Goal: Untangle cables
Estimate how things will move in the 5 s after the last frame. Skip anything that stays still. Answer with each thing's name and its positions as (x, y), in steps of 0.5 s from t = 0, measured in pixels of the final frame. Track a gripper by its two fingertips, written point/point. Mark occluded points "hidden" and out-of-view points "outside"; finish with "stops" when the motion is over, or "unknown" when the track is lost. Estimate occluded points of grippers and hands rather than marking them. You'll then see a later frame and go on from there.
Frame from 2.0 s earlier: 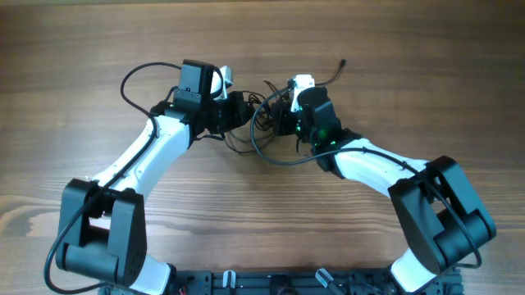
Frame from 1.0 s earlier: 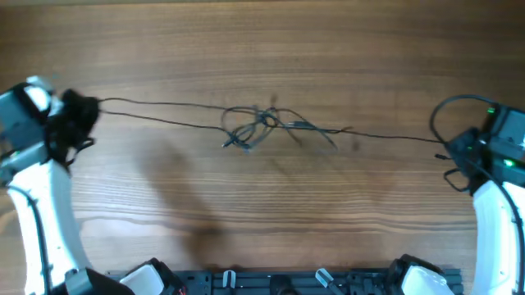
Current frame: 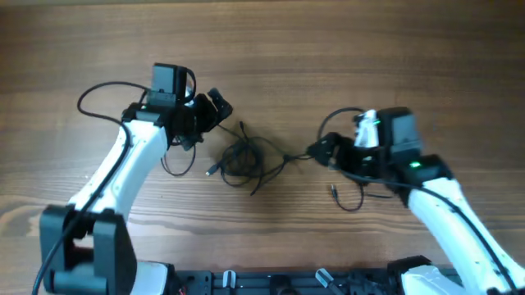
tangled black cables: (250, 161) (250, 161) (250, 161) (254, 162) (257, 156) (260, 149) (226, 138) (216, 130) (267, 131) (296, 129) (331, 131)
robot's left gripper: (203, 131)/(231, 108) (229, 135)/(245, 131) (225, 142)/(237, 145) (233, 145)/(233, 145) (239, 131)/(239, 131) (243, 133)/(243, 133) (174, 104)/(174, 104) (210, 85)/(210, 85) (284, 96)/(284, 96) (277, 101)/(277, 101) (224, 80)/(231, 77)
robot's right gripper: (309, 149)/(335, 164) (266, 181)/(266, 181) (265, 180)/(267, 181) (296, 179)/(301, 181) (285, 128)/(301, 156) (266, 139)/(268, 148) (381, 86)/(381, 86) (414, 108)/(424, 122) (296, 131)/(310, 134) (326, 119)/(326, 119) (374, 122)/(375, 123)

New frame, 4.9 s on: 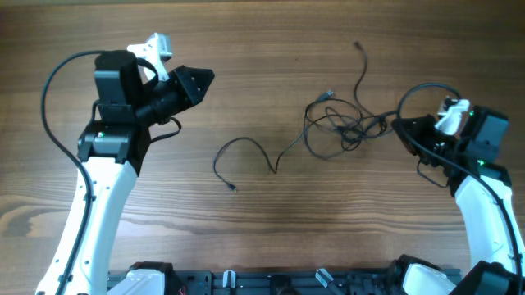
tangled black cables: (332, 129) (328, 138) (328, 138) (328, 138) (327, 136) (324, 131) (323, 132) (311, 126) (244, 112) (226, 111) (265, 121)
robot's left gripper: (212, 75)/(214, 74) (270, 115)/(301, 103) (293, 116)/(318, 98) (305, 122)/(328, 104) (300, 129)/(322, 112) (308, 131)/(319, 111) (324, 145)/(329, 124) (288, 121)/(288, 121) (155, 52)/(155, 52) (232, 69)/(232, 69) (261, 82)/(261, 82)
robot's right gripper: (390, 122)/(390, 122) (365, 123)/(385, 144) (398, 127)/(422, 157) (358, 113)/(374, 143) (338, 118)/(338, 119) (338, 114)/(338, 114) (337, 120)/(337, 120) (371, 110)/(371, 110) (434, 129)/(434, 129) (407, 154)/(408, 156) (314, 134)/(324, 130)

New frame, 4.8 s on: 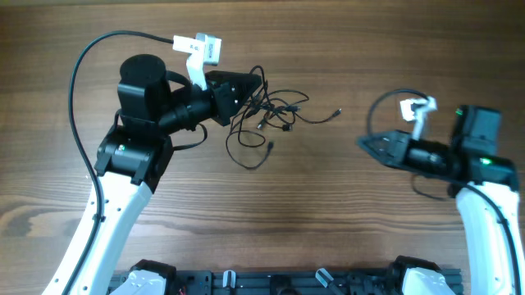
tangled black cables: (264, 116) (267, 129) (316, 134) (366, 139) (397, 143) (355, 141) (312, 139) stops
robot's left gripper: (259, 78)/(259, 78) (265, 101)/(265, 101) (264, 106)/(264, 106) (198, 96)/(198, 96) (133, 100)/(133, 99) (177, 113)/(195, 89) (280, 132)/(306, 122) (299, 135)/(311, 130) (300, 142)/(310, 136) (291, 134)/(303, 126) (277, 114)/(294, 99)
robot's right gripper: (356, 139)/(360, 140) (280, 135)/(302, 109) (283, 120)/(303, 103) (388, 93)/(388, 93) (403, 88)/(403, 88) (307, 113)/(341, 111) (363, 115)/(401, 129) (347, 134)/(379, 152) (343, 169)/(368, 183) (340, 182)/(374, 199) (333, 201)/(369, 218)

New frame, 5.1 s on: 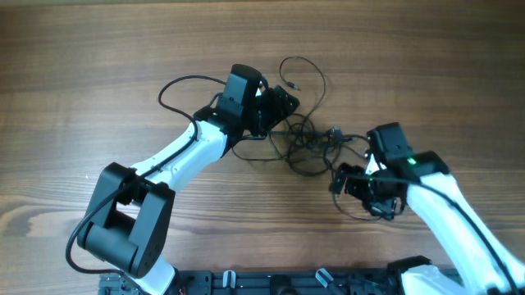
tangled black cables: (312, 139) (312, 139) (312, 139) (312, 139) (312, 139) (312, 139) (312, 139) (312, 139) (309, 134) (307, 126) (305, 119)
robot's left gripper: (283, 116)/(299, 103) (323, 141)/(331, 136) (311, 151)/(315, 148) (303, 145)/(312, 140) (305, 154)/(314, 151) (307, 151)/(317, 148) (308, 153)/(314, 151) (307, 155)/(311, 154) (311, 130)/(311, 130) (283, 93)/(283, 93) (278, 93)/(278, 93)
robot's right gripper: (330, 187)/(364, 206) (356, 157)/(381, 186) (354, 158)/(380, 188) (353, 152)/(379, 182) (350, 153)/(376, 182) (347, 154)/(372, 184) (347, 154)/(372, 184) (347, 154)/(372, 184) (345, 153)/(371, 182) (320, 124)/(350, 129) (295, 135)/(296, 134)

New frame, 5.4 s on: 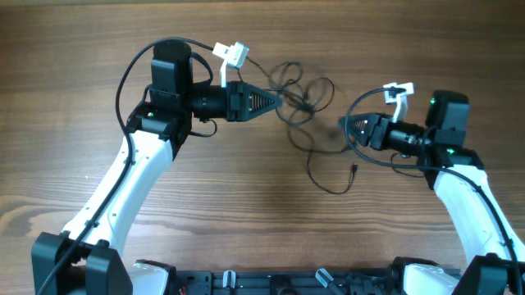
tangled black cables: (304, 113) (301, 123) (299, 119) (261, 111) (226, 134) (252, 134) (269, 132) (280, 127) (287, 119) (282, 133) (272, 146)
robot's left gripper: (280, 102)/(280, 102) (286, 120)/(286, 120) (263, 110)/(263, 110) (161, 74)/(161, 74) (209, 79)/(209, 80) (248, 92)/(248, 92) (250, 89)/(250, 89) (206, 58)/(206, 58) (132, 52)/(132, 52) (145, 102)/(145, 102) (204, 128)/(226, 109)
robot's right gripper: (339, 121)/(348, 121) (299, 143)/(302, 123) (366, 98)/(366, 98) (455, 127)/(455, 127) (388, 124)/(417, 132) (315, 126)/(328, 128) (287, 118)/(290, 119) (363, 140)/(363, 140) (439, 141)/(439, 141) (399, 114)/(416, 130) (293, 125)/(316, 124)

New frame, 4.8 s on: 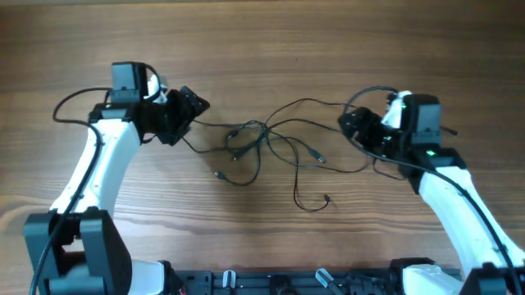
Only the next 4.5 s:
tangled black cables: (272, 146) (272, 146) (272, 146) (272, 146) (265, 147) (255, 149) (250, 135) (241, 130) (232, 155) (234, 157)
robot's left gripper: (192, 126)/(210, 105) (208, 125)/(225, 113) (207, 126)/(223, 115) (203, 131)/(203, 131) (141, 123)/(141, 123) (236, 115)/(237, 115) (200, 111)/(200, 111) (67, 150)/(67, 150) (64, 158)/(64, 158) (125, 112)/(125, 110)
robot's right gripper: (336, 119)/(358, 134) (258, 139)/(276, 129) (256, 134)/(279, 130) (284, 115)/(285, 115) (375, 100)/(382, 101) (256, 136)/(277, 123) (237, 152)/(237, 152) (430, 74)/(431, 74) (502, 123)/(503, 123) (365, 108)/(399, 123)

